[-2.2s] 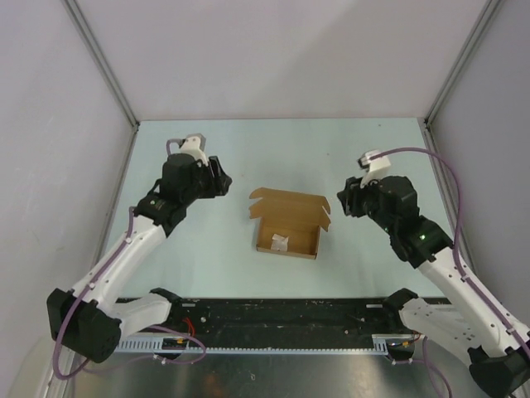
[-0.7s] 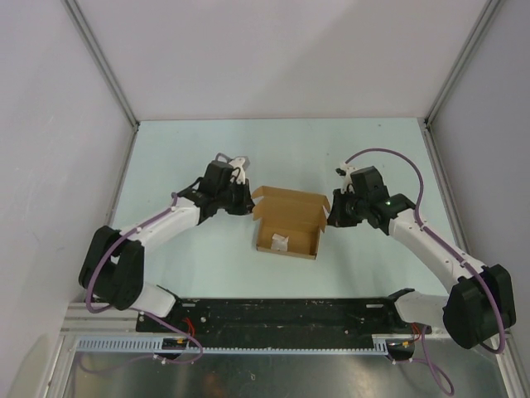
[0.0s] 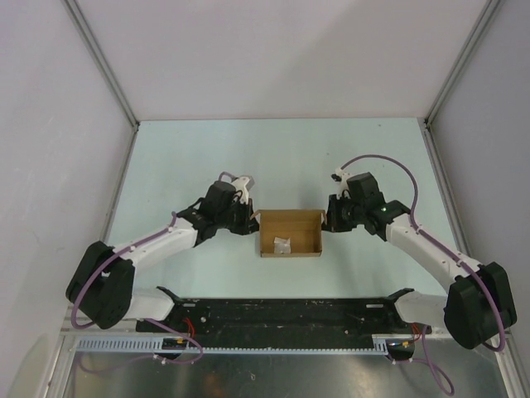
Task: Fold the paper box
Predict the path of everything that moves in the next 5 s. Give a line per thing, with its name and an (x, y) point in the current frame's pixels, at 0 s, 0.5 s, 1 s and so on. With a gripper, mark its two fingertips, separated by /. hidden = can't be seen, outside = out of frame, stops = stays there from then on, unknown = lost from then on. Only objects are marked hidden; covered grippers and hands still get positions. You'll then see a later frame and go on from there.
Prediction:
brown cardboard box: (291, 233) (292, 236) (292, 238) (292, 240) stops
robot's left gripper: (260, 228)/(260, 228) (266, 230)/(266, 230) (263, 239)/(263, 239) (262, 245)/(262, 245) (262, 247)/(262, 247) (250, 256)/(250, 256) (237, 211)/(237, 211) (259, 200)/(259, 200) (272, 219)/(272, 219) (274, 230)/(274, 230) (275, 241)/(275, 241)
robot's right gripper: (322, 227)/(322, 227) (321, 231)/(321, 231) (322, 234)/(322, 234) (327, 235)/(327, 235) (331, 234)/(331, 234) (342, 223)/(342, 223) (331, 205)/(333, 205) (311, 206)/(312, 206) (309, 214)/(311, 213) (312, 223)/(313, 222) (314, 226)/(316, 226)

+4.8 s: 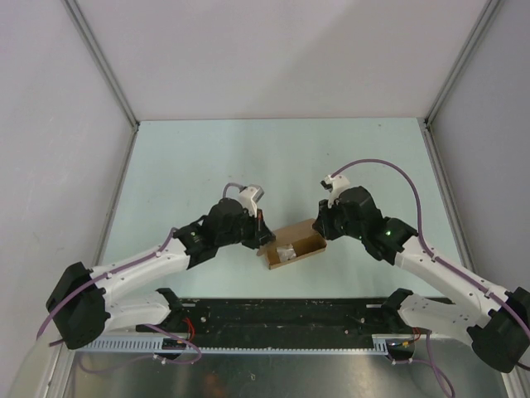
robot's left gripper: (275, 237)/(275, 237) (274, 248)/(274, 248) (276, 250)/(276, 250) (277, 256)/(277, 256) (277, 258)/(277, 258) (276, 251)/(276, 251) (267, 248)/(272, 250) (254, 255)/(269, 255) (259, 256)/(273, 255) (262, 253)/(275, 253) (261, 249)/(273, 249)
robot's right gripper: (314, 225)/(315, 225) (315, 232)/(316, 231) (315, 239)/(317, 238) (317, 245)/(319, 244) (318, 248)/(320, 247) (320, 236)/(326, 234) (320, 228)/(332, 226) (315, 232)/(327, 228) (314, 233)/(325, 230) (316, 236)/(325, 235) (318, 246)/(328, 245)

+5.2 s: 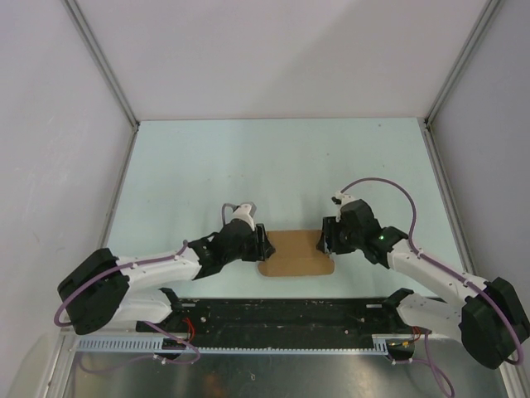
robot's left gripper: (261, 248)/(274, 248) (266, 247)/(274, 248) (261, 243)/(273, 244) (260, 258)/(273, 260) (259, 261)/(276, 264) (260, 265)/(277, 268) (267, 265)/(279, 267) (269, 266)/(278, 268) (269, 265)/(277, 267) (269, 264)/(276, 266) (265, 265)/(272, 267)
robot's right gripper: (318, 246)/(330, 245) (320, 247)/(330, 246) (323, 244)/(336, 242) (323, 253)/(341, 253) (321, 260)/(339, 260) (317, 261)/(334, 262) (316, 261)/(330, 262) (317, 263)/(329, 263) (319, 265)/(329, 265) stops

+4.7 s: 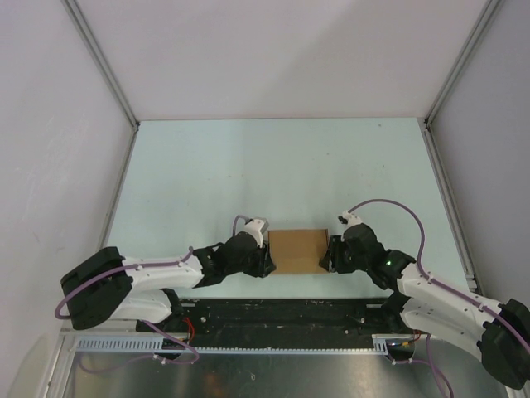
brown cardboard box: (298, 251) (298, 248) (298, 248) (298, 248) (298, 248) (296, 259) (296, 268) (296, 269) (296, 261) (295, 252) (295, 252)
robot's left gripper: (268, 264)/(275, 266) (263, 265)/(270, 267) (266, 240)/(275, 244) (297, 197)/(297, 197) (299, 214)/(299, 214) (281, 241)/(281, 241) (281, 259)/(281, 259) (282, 262)/(282, 262) (278, 246)/(278, 246) (262, 255)/(262, 255) (274, 267)/(274, 267)
robot's right gripper: (321, 263)/(329, 263) (320, 261)/(332, 261) (324, 257)/(335, 256) (325, 259)/(325, 259) (324, 268)/(324, 268) (321, 263)/(321, 263) (318, 262)/(318, 262) (314, 262)/(314, 262) (316, 244)/(316, 244) (324, 261)/(324, 261) (321, 273)/(321, 273)

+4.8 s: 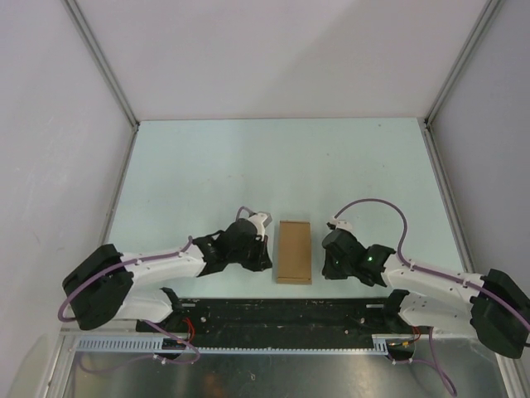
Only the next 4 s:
robot's left gripper: (271, 264)/(271, 264) (278, 274)/(278, 274) (279, 274)/(279, 274) (268, 245)/(268, 245) (278, 235)/(278, 235) (280, 239)/(280, 239) (281, 239)/(281, 239) (240, 214)/(258, 216) (202, 204)/(228, 203)
robot's right gripper: (324, 272)/(324, 272) (312, 274)/(312, 274) (312, 276)/(312, 276) (329, 244)/(329, 244) (318, 236)/(318, 236) (312, 233)/(312, 233) (313, 230)/(313, 230) (331, 211)/(341, 213) (355, 202)/(381, 207)

